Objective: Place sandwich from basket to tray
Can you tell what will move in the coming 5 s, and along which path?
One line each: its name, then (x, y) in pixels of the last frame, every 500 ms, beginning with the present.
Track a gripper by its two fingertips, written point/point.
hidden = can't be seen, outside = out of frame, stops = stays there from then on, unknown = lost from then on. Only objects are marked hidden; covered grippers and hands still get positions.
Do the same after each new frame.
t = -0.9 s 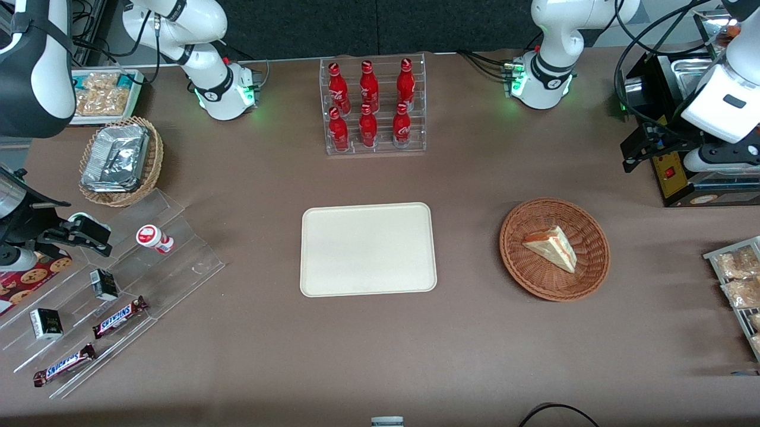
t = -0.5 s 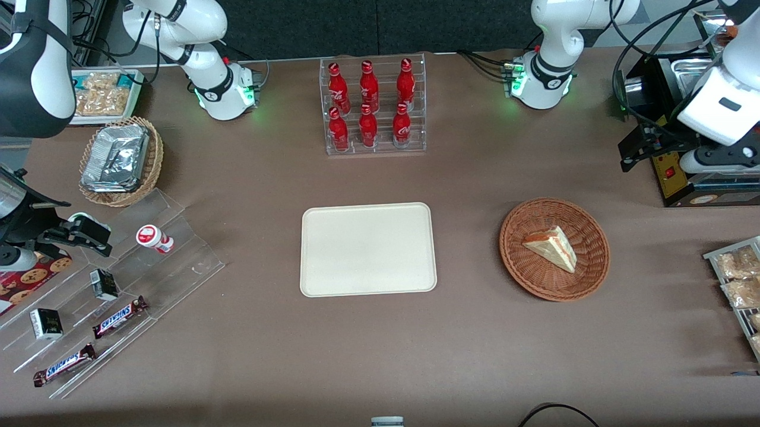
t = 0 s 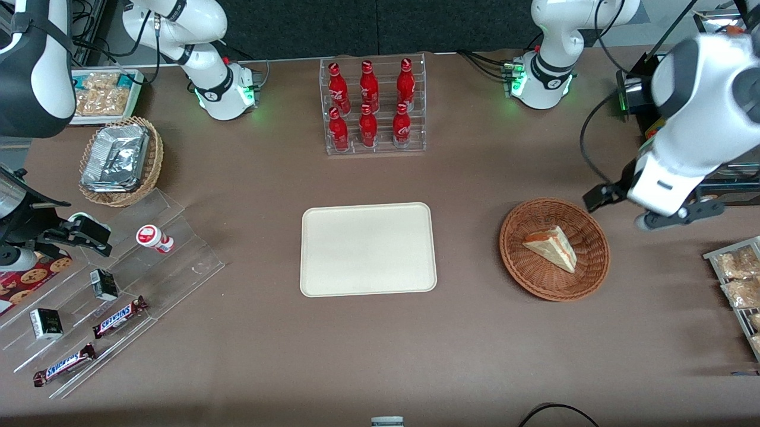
triangular sandwich: (552, 248) (552, 248) (552, 248) (553, 249) (549, 253) (483, 238) (419, 231) (374, 240) (364, 251) stops
gripper: (590, 209)/(631, 200) (569, 251)/(595, 227) (549, 252)/(569, 229) (549, 250)/(560, 236) (553, 250)/(560, 243) (491, 224)/(497, 222) (408, 204)/(415, 204) (369, 226)/(374, 227) (366, 241)/(371, 241) (357, 245)/(375, 246) (382, 245)/(419, 247)

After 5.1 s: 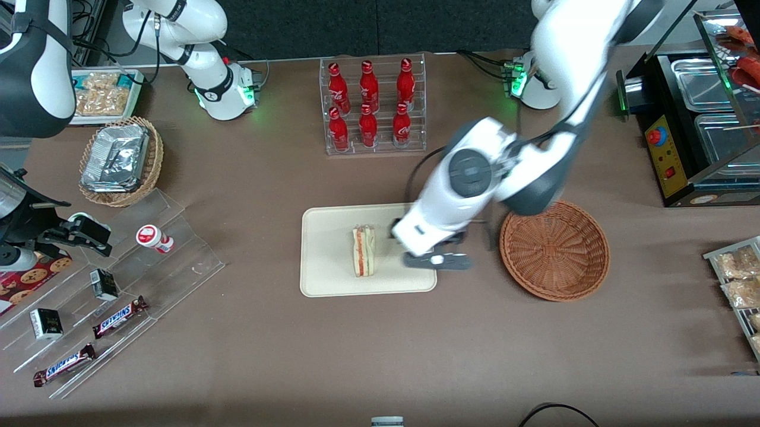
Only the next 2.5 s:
gripper: (403, 240)/(441, 243) (512, 215)/(551, 219) (589, 185)/(633, 190) (617, 164)/(668, 167) (624, 162)/(678, 164) (625, 162)/(678, 164)

